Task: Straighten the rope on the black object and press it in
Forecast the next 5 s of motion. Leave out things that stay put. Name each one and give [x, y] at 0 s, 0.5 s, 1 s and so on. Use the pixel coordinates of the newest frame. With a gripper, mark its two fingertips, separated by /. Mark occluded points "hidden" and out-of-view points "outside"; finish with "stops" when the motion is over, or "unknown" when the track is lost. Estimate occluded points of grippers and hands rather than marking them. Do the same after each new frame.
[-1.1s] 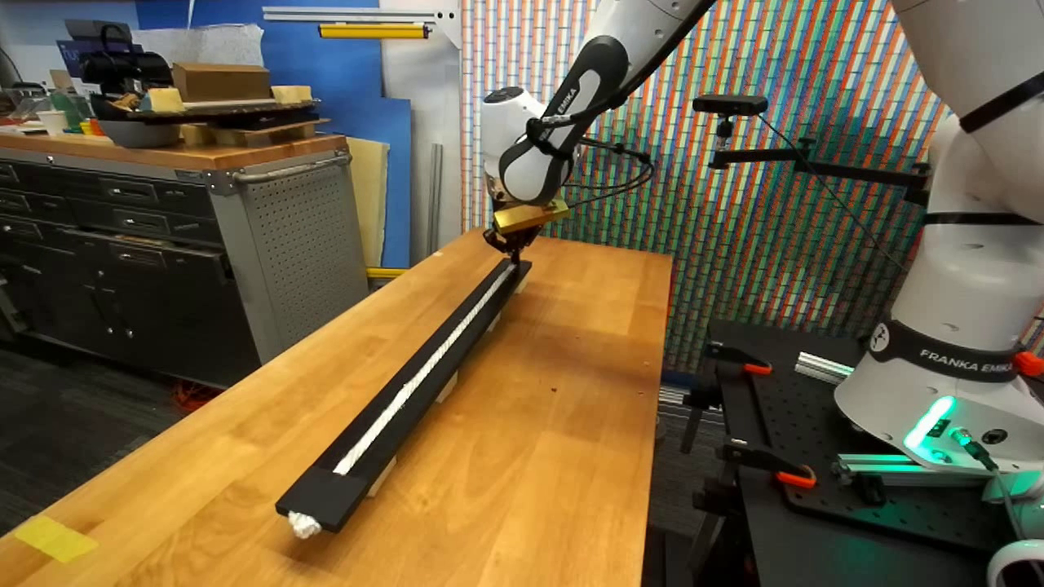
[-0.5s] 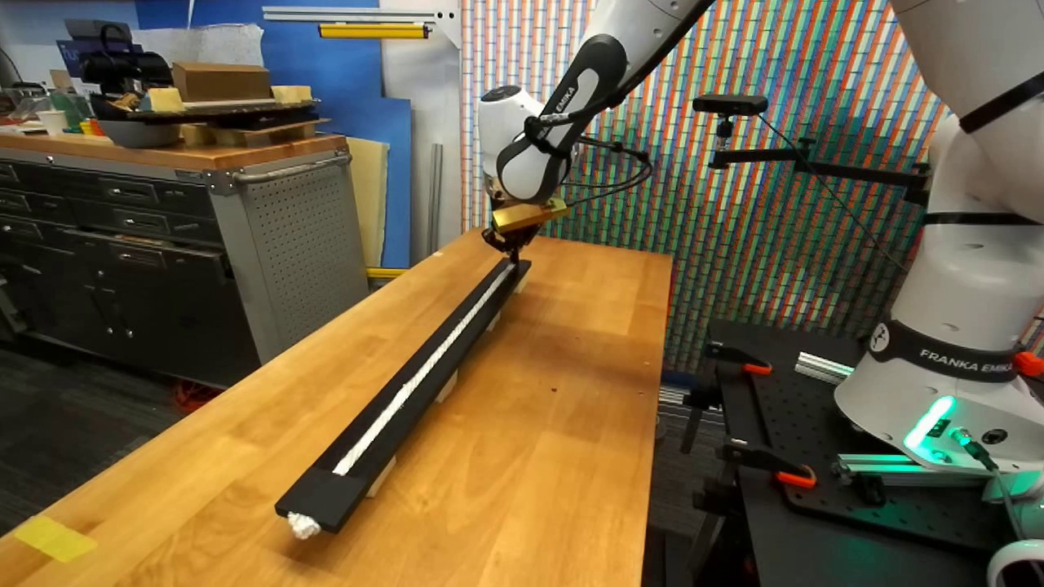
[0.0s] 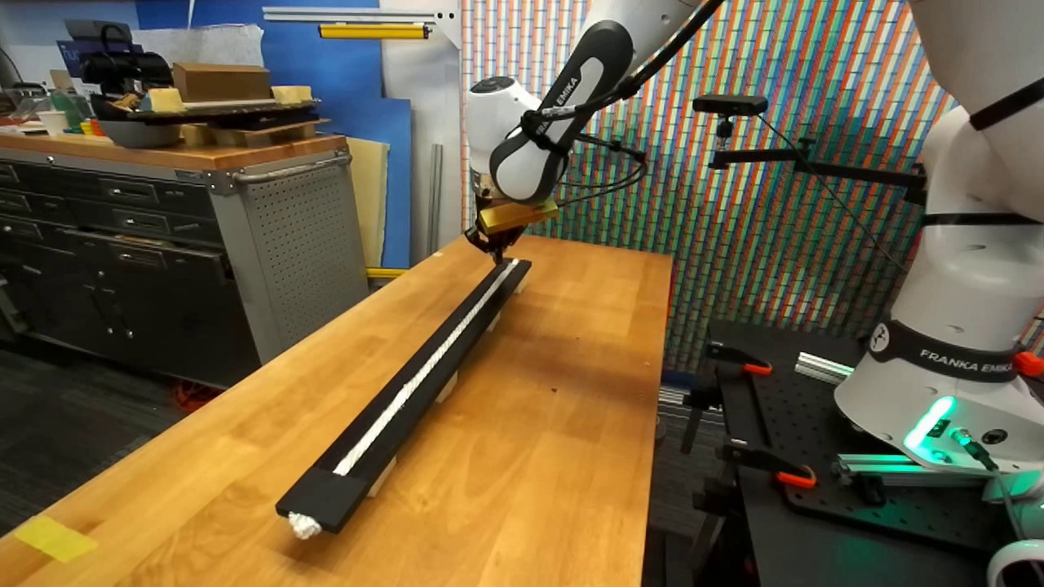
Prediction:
gripper: [497, 262]/[497, 262] [499, 265]/[499, 266] [502, 268]/[501, 268] [502, 281]/[501, 281] [501, 280]/[501, 280] [486, 268]/[485, 268] [488, 268]/[487, 268] [496, 283]/[495, 283] [495, 282]/[495, 283] [494, 272]/[493, 272] [506, 259]/[505, 259]

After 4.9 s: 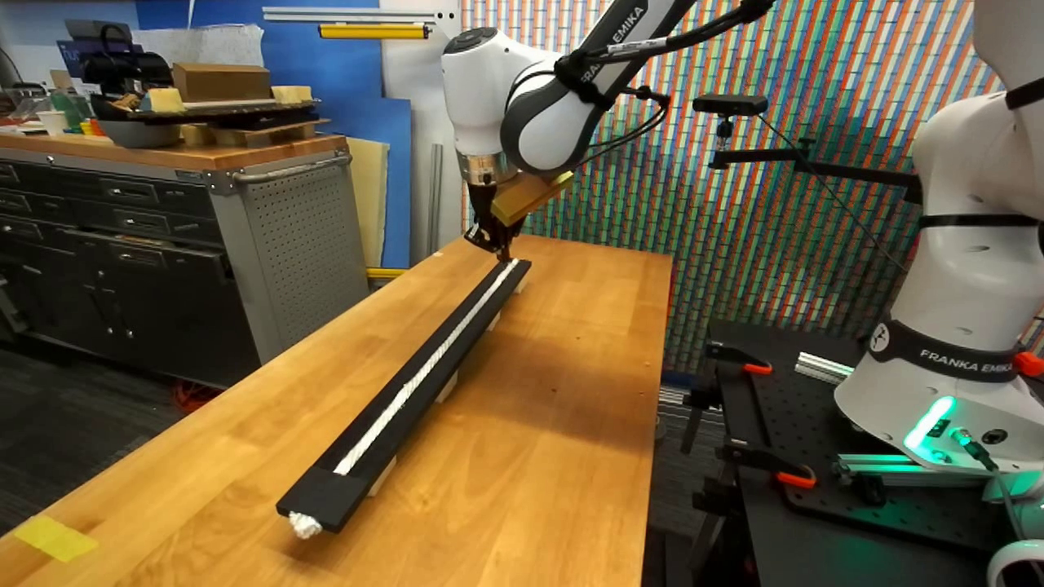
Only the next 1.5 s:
gripper: [503, 259]/[503, 259] [524, 258]/[524, 258] [542, 252]/[530, 265] [544, 253]/[531, 265]

